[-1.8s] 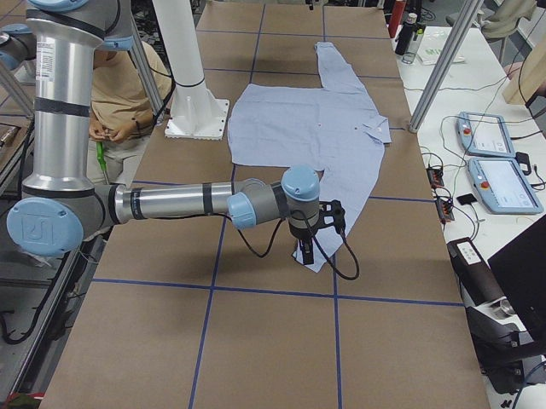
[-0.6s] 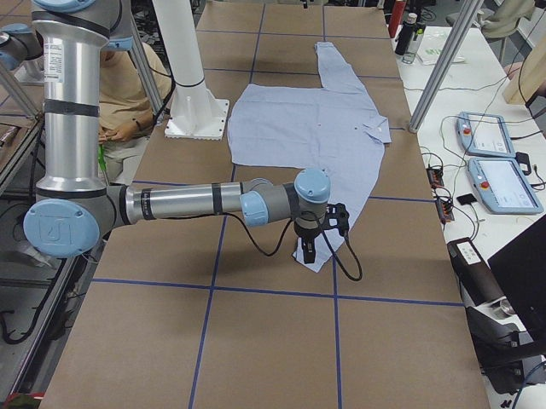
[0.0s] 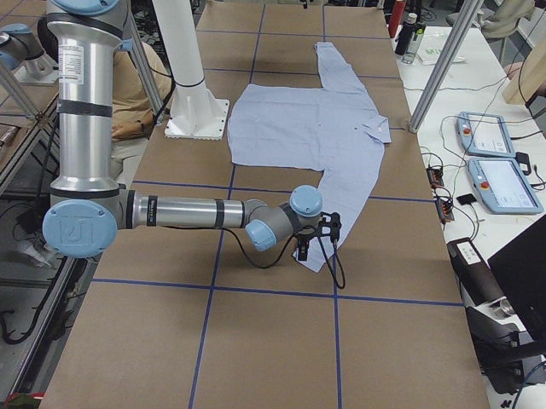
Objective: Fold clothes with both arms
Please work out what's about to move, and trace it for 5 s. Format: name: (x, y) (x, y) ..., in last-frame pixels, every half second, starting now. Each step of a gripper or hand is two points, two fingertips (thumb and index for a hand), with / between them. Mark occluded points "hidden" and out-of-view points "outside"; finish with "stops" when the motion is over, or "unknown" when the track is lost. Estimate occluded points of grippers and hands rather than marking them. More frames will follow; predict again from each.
robot's right gripper: (304, 230)/(303, 255) (309, 232)/(302, 254) (308, 237)/(299, 257) (305, 240)/(296, 259) (304, 242)/(296, 259) (303, 245)/(297, 258) (303, 245)/(296, 258) (304, 245)/(295, 261) (303, 247)/(296, 260) (300, 246)/(299, 246) (313, 207)/(313, 208)

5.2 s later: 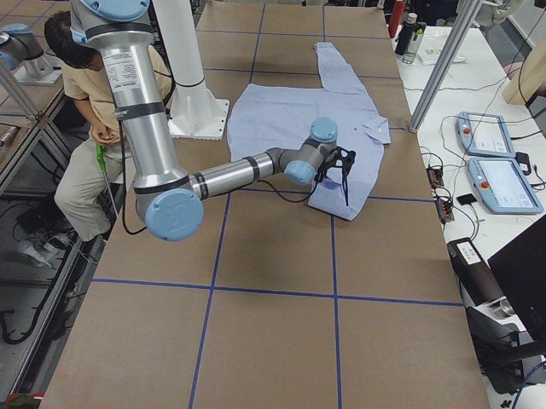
robot's left gripper: (311, 1)/(305, 7) (311, 0)/(305, 7) (311, 0)/(305, 7) (312, 0)/(305, 7) (311, 1)/(305, 7) (319, 9)/(314, 15) (326, 28)/(327, 34) (324, 35)/(326, 39) (320, 38)/(322, 41) (317, 43)/(318, 46) (316, 45)/(317, 47)
robot's right gripper: (323, 176)/(323, 176) (334, 124)/(334, 125) (337, 103)/(337, 103) (333, 95)/(333, 95) (329, 93)/(329, 94) (332, 83)/(325, 96) (330, 84)/(321, 99) (326, 92)/(316, 107) (324, 94)/(314, 109) stops

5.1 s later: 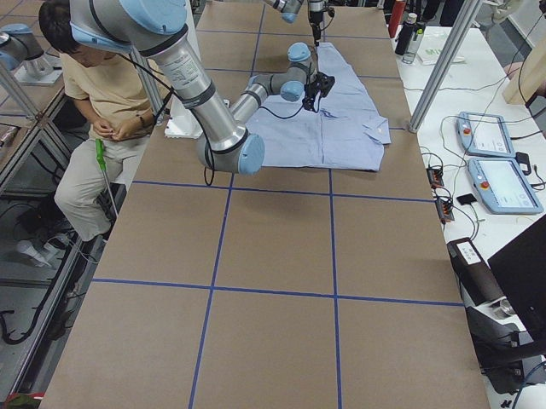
robot's left gripper: (316, 45)/(317, 47) (318, 46)/(318, 46) (332, 37)/(332, 37) (337, 46)/(337, 46) (330, 82)/(330, 82) (328, 103)/(327, 103) (326, 112)/(326, 113) (326, 110)/(326, 113) (310, 86)/(309, 88) (303, 71)/(301, 74) (303, 65)/(302, 68)
robot's right gripper: (323, 95)/(314, 111) (323, 95)/(314, 111) (330, 99)/(320, 115) (341, 119)/(330, 136) (344, 148)/(332, 166) (341, 158)/(330, 176) (341, 160)/(329, 179) (339, 158)/(328, 176) (319, 139)/(306, 156) (276, 131)/(262, 145) (243, 144)/(229, 157)

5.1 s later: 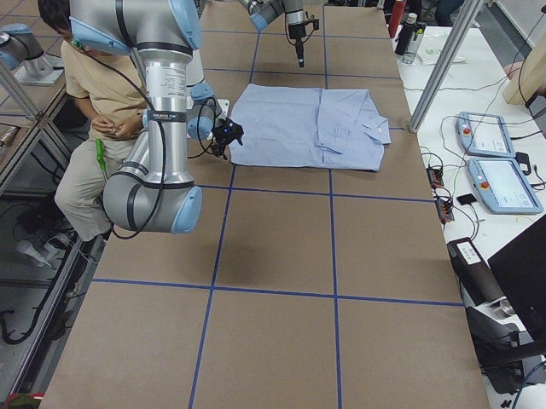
robot's left gripper: (302, 65)/(302, 68) (302, 65)/(302, 69) (302, 65)/(302, 69) (302, 65)/(302, 69) (301, 66)/(302, 69) (287, 67)/(290, 71) (264, 77)/(268, 83) (255, 84)/(258, 89) (253, 83)/(256, 87) (251, 83)/(254, 88) (250, 85)/(252, 88)
robot's right gripper: (241, 145)/(227, 159) (240, 149)/(226, 162) (239, 153)/(227, 164) (237, 159)/(230, 165) stops

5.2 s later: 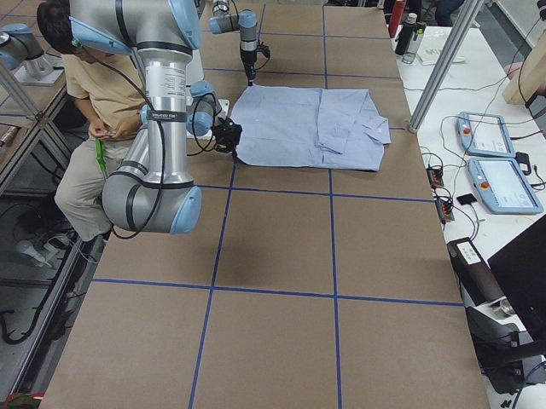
light blue shirt: (306, 128) (305, 126) (307, 125) (310, 125) (318, 125) (328, 125) (334, 125) (337, 125) (340, 125) stops
hand on the left: (107, 130)/(106, 137) (108, 129)/(107, 135) (109, 128)/(108, 134) (108, 127)/(108, 132) (106, 127)/(105, 133) (106, 127)/(105, 133) (106, 126)/(105, 132) (105, 126)/(104, 132) (104, 126)/(103, 132) (91, 95)/(86, 92) (78, 66)/(69, 55)
hand on the right: (113, 131)/(110, 137) (115, 130)/(111, 136) (115, 129)/(111, 134) (114, 127)/(110, 133) (112, 126)/(108, 131) (112, 126)/(108, 130) (112, 125)/(107, 131) (110, 126)/(106, 131) (108, 126)/(104, 131) (111, 123)/(107, 128) (113, 119)/(109, 125)
robot's left gripper: (251, 86)/(251, 86) (248, 81)/(248, 82) (243, 79)/(243, 79) (255, 76)/(255, 76) (286, 73)/(286, 73) (312, 64)/(312, 64) (321, 60)/(321, 60) (336, 64)/(336, 64) (350, 71)/(350, 71) (356, 76)/(356, 76) (358, 79)/(358, 79)
robot's right gripper: (236, 155)/(235, 156) (236, 154)/(235, 154) (236, 147)/(235, 147) (249, 138)/(249, 139) (272, 130)/(271, 130) (297, 128)/(297, 128) (316, 126)/(316, 126) (327, 132)/(327, 132) (343, 142)/(342, 142) (355, 150)/(355, 150) (359, 154)/(359, 154)

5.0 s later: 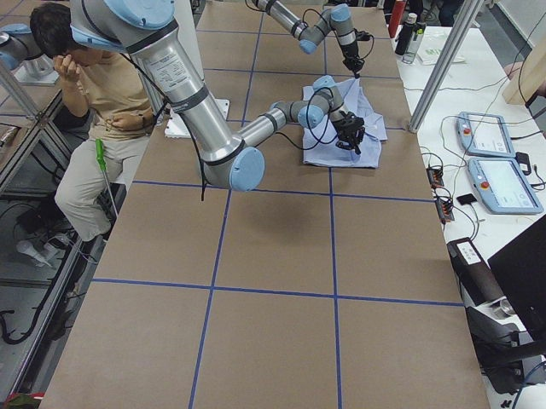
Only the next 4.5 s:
hand on the left: (78, 66)/(69, 55) (78, 65)/(68, 52) (79, 66)/(68, 53) (79, 67)/(68, 55) (83, 85)/(75, 80) (93, 115)/(90, 123) (102, 118)/(101, 125) (108, 119)/(109, 126) stops
robot's left gripper: (358, 78)/(358, 78) (357, 83)/(357, 83) (356, 84)/(357, 84) (356, 80)/(360, 81) (347, 72)/(352, 73) stops
robot's right gripper: (359, 154)/(359, 154) (361, 158)/(361, 158) (363, 161)/(362, 161) (367, 152)/(359, 158) (342, 147)/(332, 155) (318, 153)/(307, 160) (313, 155)/(302, 163) (311, 159)/(301, 167) (306, 162)/(305, 163) (296, 159)/(296, 159)

